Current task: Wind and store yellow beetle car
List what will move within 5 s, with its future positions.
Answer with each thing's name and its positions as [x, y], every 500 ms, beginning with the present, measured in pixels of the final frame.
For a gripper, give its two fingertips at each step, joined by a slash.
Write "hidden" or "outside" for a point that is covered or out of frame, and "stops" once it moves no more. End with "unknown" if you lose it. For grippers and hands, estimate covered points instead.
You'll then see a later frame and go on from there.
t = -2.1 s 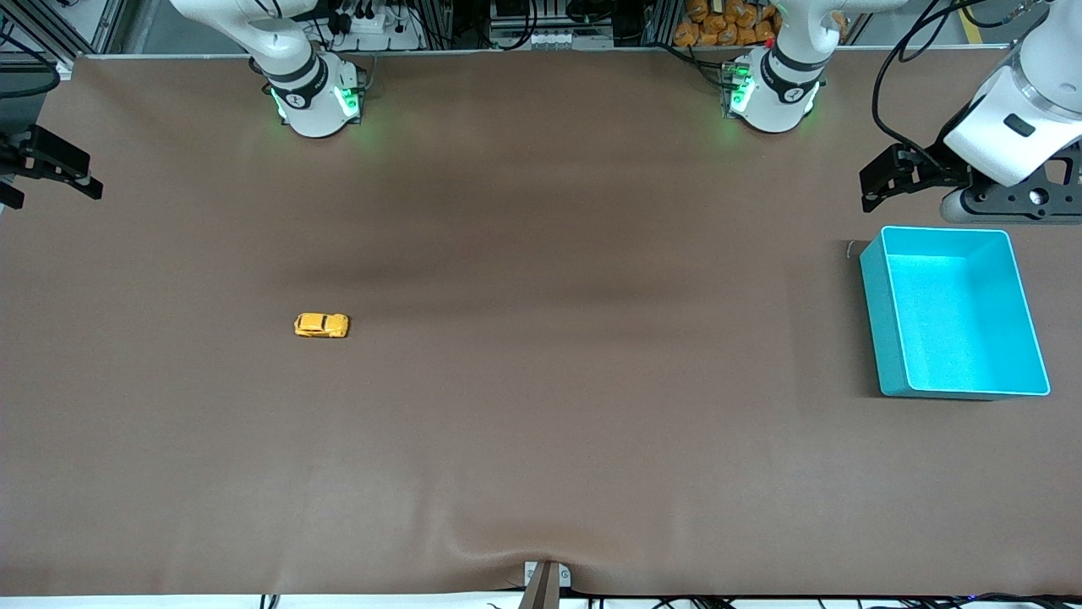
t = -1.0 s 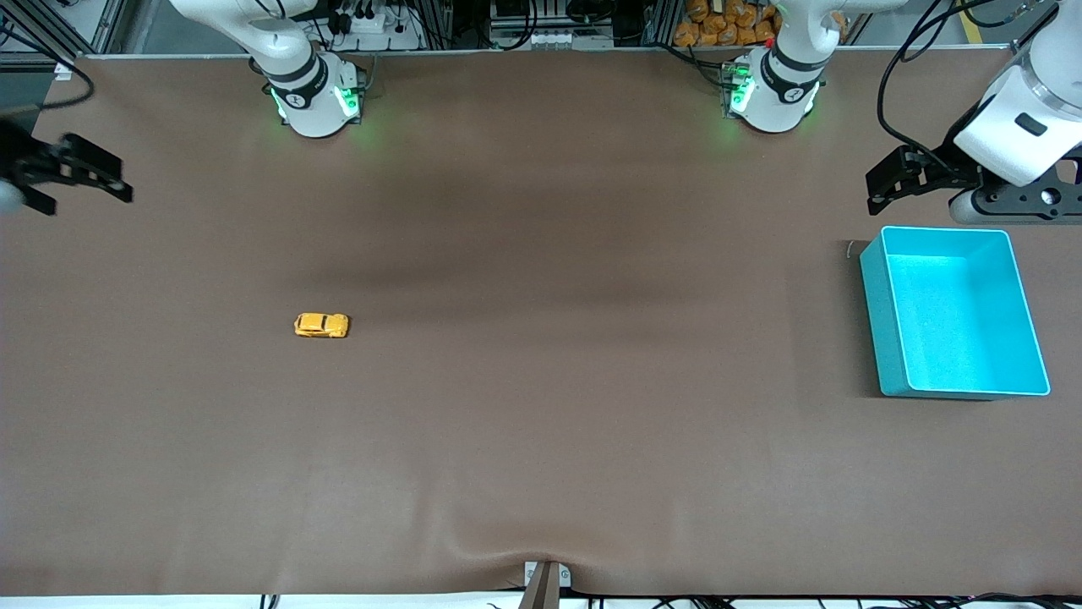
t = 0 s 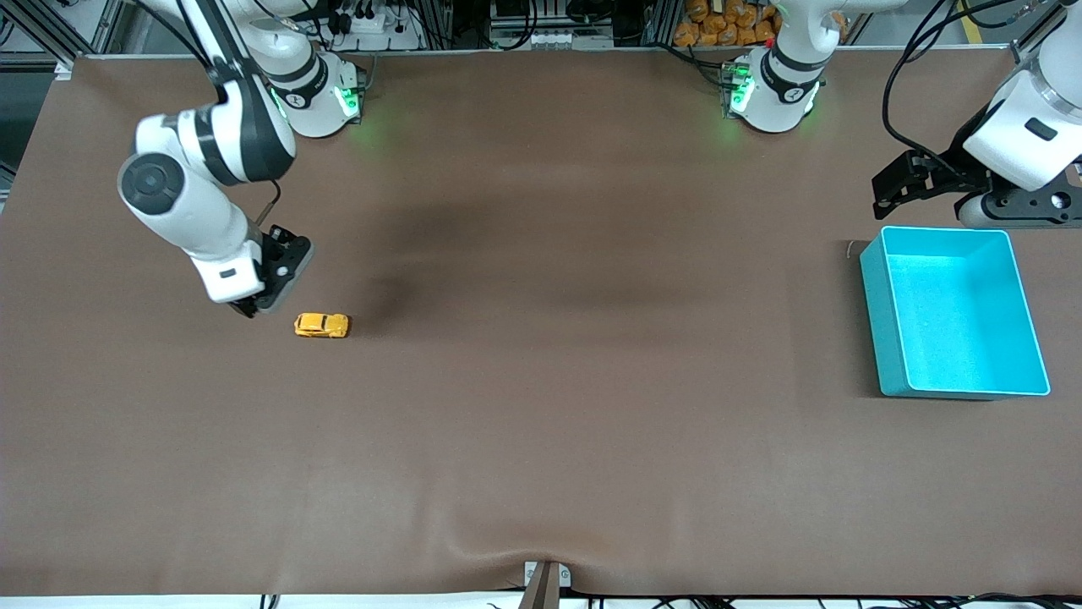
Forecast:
yellow beetle toy car: [321, 325] [321, 325] [321, 325] [321, 325] [325, 325] [326, 325] [315, 325] [294, 326] [273, 326] [249, 327] [225, 329]
robot's right gripper: [268, 307]/[296, 265] [293, 334]/[302, 295] [304, 339]/[311, 303] [311, 338]/[317, 310] [320, 334]/[323, 315] [321, 334]/[324, 315] [312, 334]/[314, 315] [292, 335]/[295, 316] [267, 335]/[270, 317] [240, 336]/[243, 318] [215, 338]/[217, 319]

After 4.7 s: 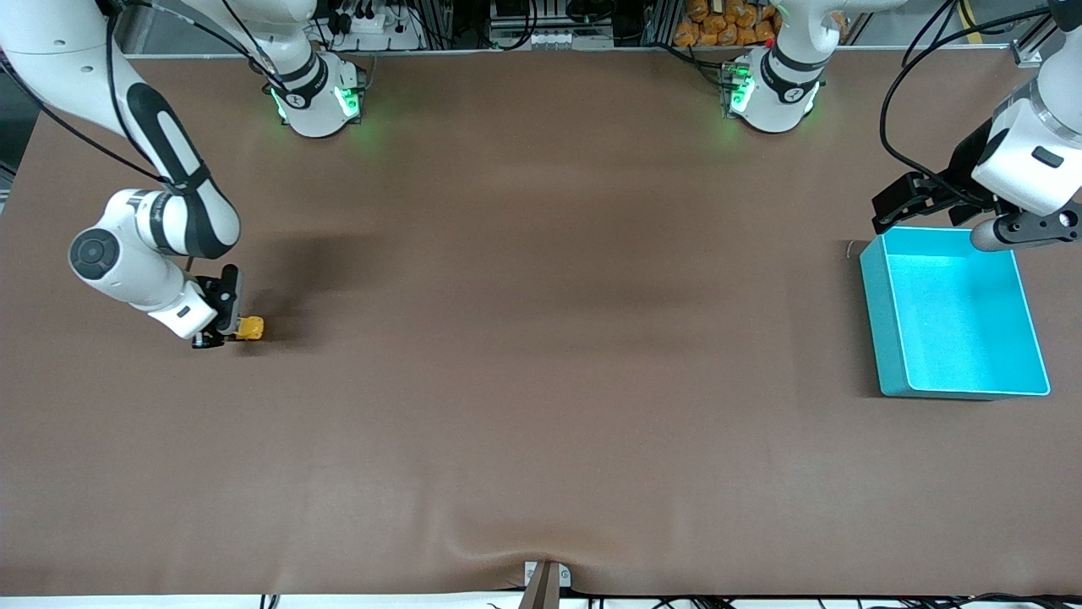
yellow beetle toy car: [237, 328] [217, 329] [203, 330] [194, 330] [191, 330] [263, 333] [487, 338] [757, 324] [829, 318] stops
robot's left gripper: [880, 227]/[949, 219] [879, 227]/[949, 219] [878, 227]/[948, 219] [879, 227]/[948, 219] [879, 227]/[948, 219] [880, 227]/[949, 219] [879, 228]/[948, 220] [867, 240]/[934, 232] [850, 260]/[913, 252] [833, 295]/[883, 279] [811, 305]/[846, 276]
robot's right gripper: [230, 337]/[233, 318] [209, 338]/[212, 319] [193, 338]/[197, 319] [185, 338]/[189, 319] [177, 338]/[182, 320] [175, 349]/[182, 319] [164, 353]/[172, 323] [163, 354]/[171, 325] [149, 374]/[160, 341] [97, 405]/[127, 355] [72, 413]/[119, 366]

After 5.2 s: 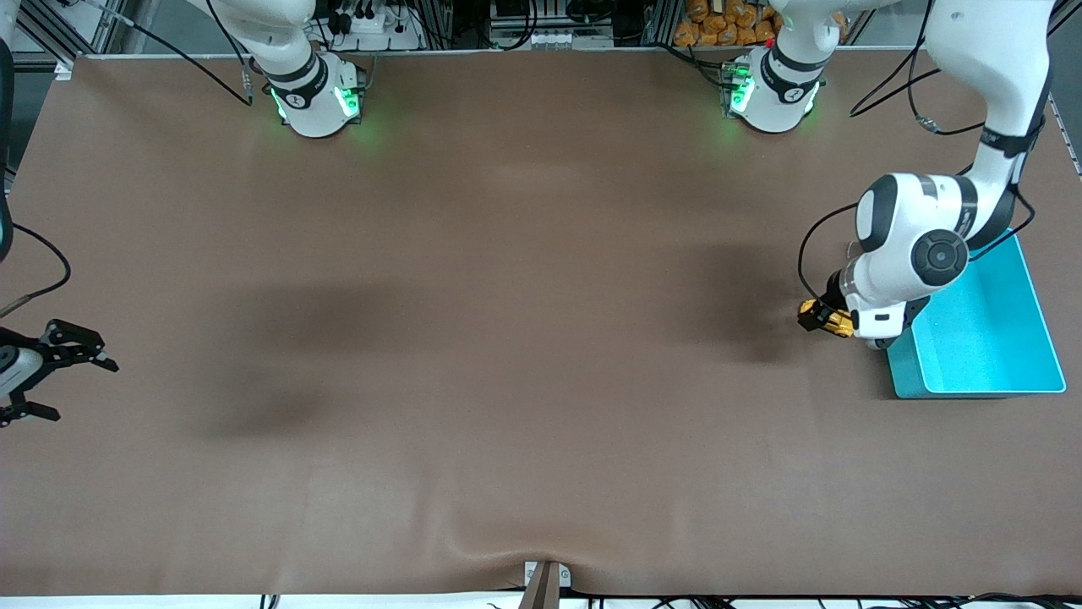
yellow beetle toy car: [828, 318] [828, 318] [829, 318] [836, 317] [843, 315] [877, 308] [951, 289] [958, 294] [946, 301] stops
robot's left gripper: [804, 316]/[833, 284] [830, 331]/[851, 296] [822, 332]/[840, 296] [820, 328]/[831, 302] [823, 330]/[831, 311] [863, 313]/[878, 295] [949, 289]/[971, 277] [946, 295]/[968, 286] [934, 302]/[955, 294] stops
robot's right gripper: [60, 414]/[114, 369] [22, 385]/[89, 361] [24, 324]/[85, 314] [26, 301]/[94, 292] [55, 295]/[125, 286] [45, 281]/[119, 272] [50, 252]/[126, 242] [61, 240]/[135, 230] stops

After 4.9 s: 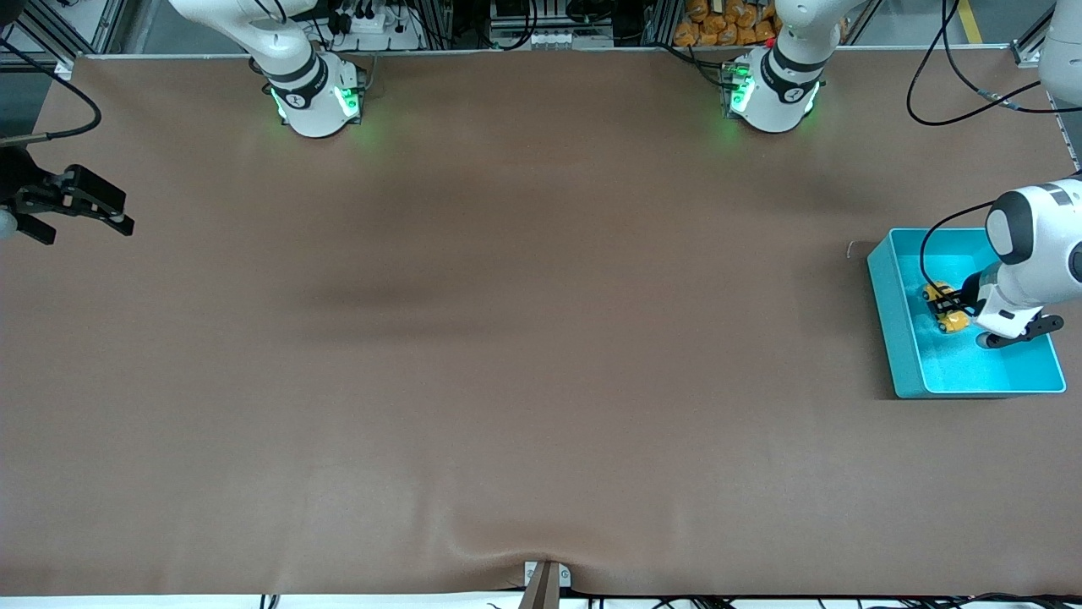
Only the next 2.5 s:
robot's left gripper: [933, 308]/[956, 300] [952, 321]/[996, 305] [995, 311]/[1048, 291] [995, 272]/[1061, 253] [899, 246]/[972, 241] [853, 211]/[925, 212]
robot's right gripper: [57, 238]/[129, 229] [58, 240]/[129, 232] [56, 241]/[128, 232] [48, 240]/[120, 233] [29, 239]/[98, 234] [29, 238]/[97, 234]

